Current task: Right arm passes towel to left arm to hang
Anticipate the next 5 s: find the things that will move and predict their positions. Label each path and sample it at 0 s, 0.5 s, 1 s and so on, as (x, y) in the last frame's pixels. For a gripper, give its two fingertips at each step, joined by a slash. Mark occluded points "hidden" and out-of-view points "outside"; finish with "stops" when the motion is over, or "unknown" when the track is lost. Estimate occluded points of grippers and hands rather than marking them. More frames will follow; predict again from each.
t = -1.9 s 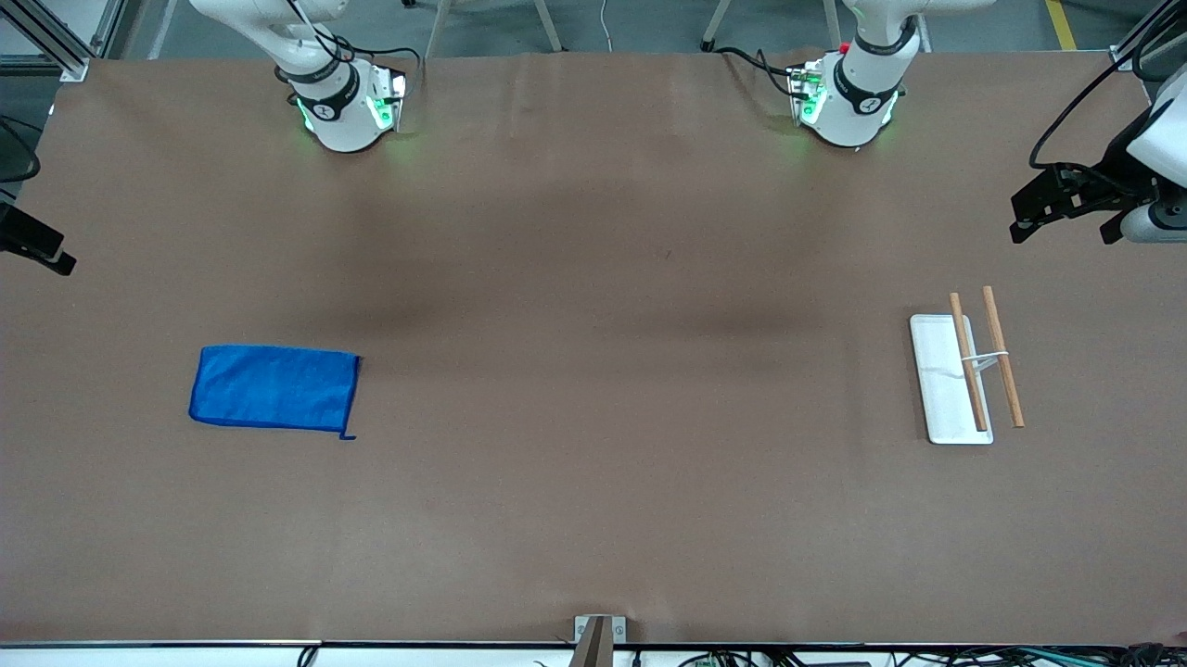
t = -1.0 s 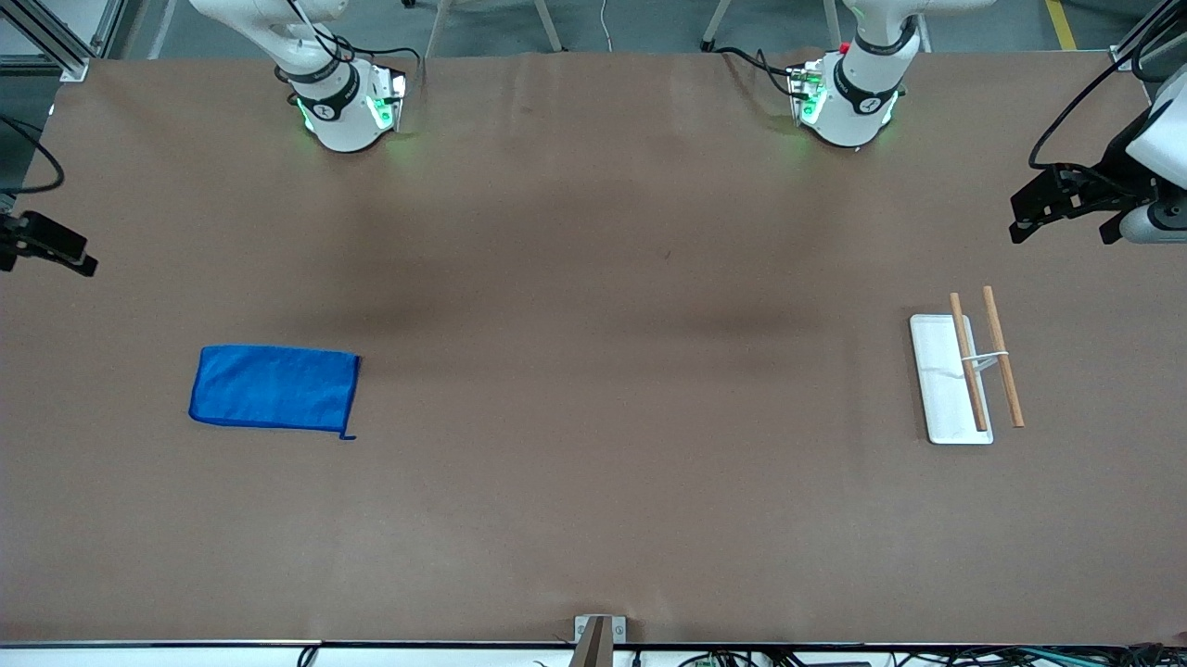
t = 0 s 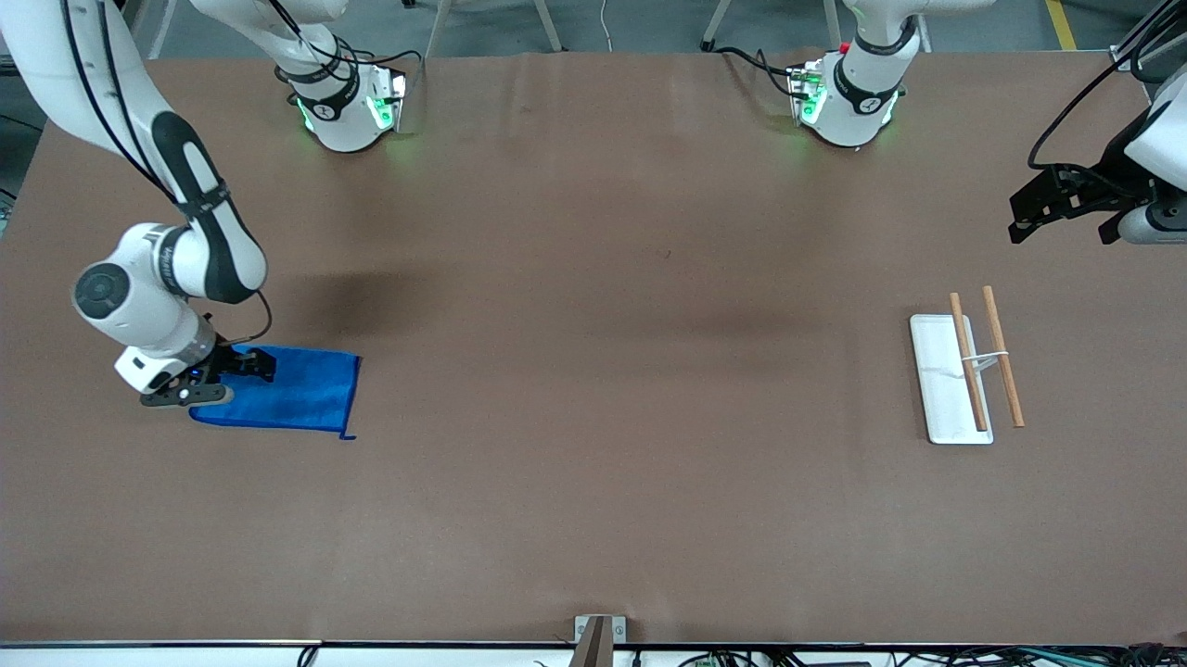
blue towel: (275, 387) (275, 387) (279, 390) (295, 383) (338, 364) (475, 318) (588, 276) (653, 223) (684, 201) (695, 196) (699, 195)
robot's left gripper: (1015, 237)/(1097, 237) (1015, 237)/(1097, 237) (1014, 238)/(1095, 237) (1013, 237)/(1094, 237) (1008, 237)/(1090, 237) (1006, 235)/(1088, 237) (944, 223)/(1011, 239) (838, 212)/(877, 238) (780, 202)/(792, 228) (771, 186)/(760, 215) (760, 192)/(743, 222)
robot's right gripper: (217, 381)/(266, 377) (231, 387)/(274, 384) (248, 387)/(255, 387) (244, 377)/(249, 376) (312, 358)/(317, 357) (463, 315)/(466, 314) (588, 263)/(589, 262) (658, 214)/(658, 213) (692, 181)/(690, 180) stops

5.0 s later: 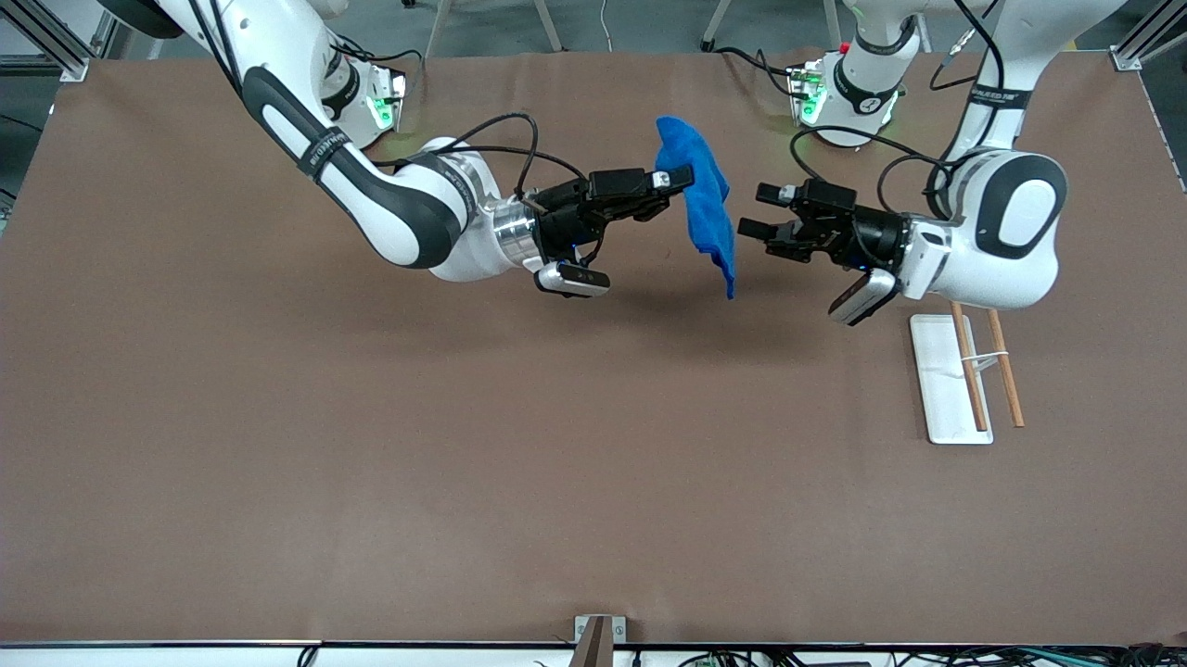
blue towel: (699, 195) (694, 191) (703, 196) (695, 233) (687, 272) (763, 310) (869, 329) (953, 342) (987, 346) (988, 349) (969, 350)
robot's left gripper: (759, 192)/(741, 223) (707, 203)/(694, 233) (726, 212)/(719, 226) (729, 219)/(728, 220) (736, 229)/(736, 230) (801, 266)/(801, 267) (901, 297)/(902, 298) (989, 315)/(990, 315) (1059, 334)/(1060, 335) (1083, 343)/(1084, 344) (1090, 345)/(1118, 359)
robot's right gripper: (698, 175)/(695, 173) (699, 174)/(696, 172) (699, 174)/(696, 172) (700, 175)/(697, 173) (666, 244)/(656, 230) (532, 336)/(540, 320) (377, 391)/(406, 381) (226, 398)/(279, 389) (121, 331)/(185, 333) (17, 235)/(89, 247) outside/(70, 246)

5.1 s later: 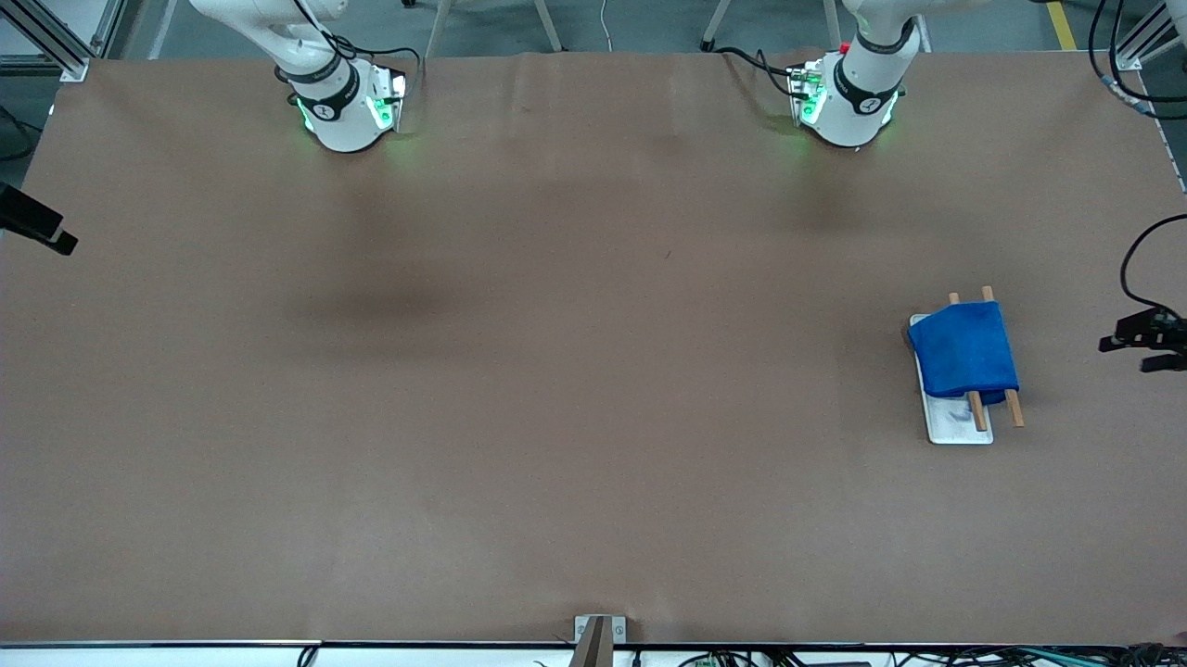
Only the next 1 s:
robot's left gripper: (1104, 347)/(1143, 365) (1085, 343)/(1154, 357) (1006, 268)/(1083, 277)

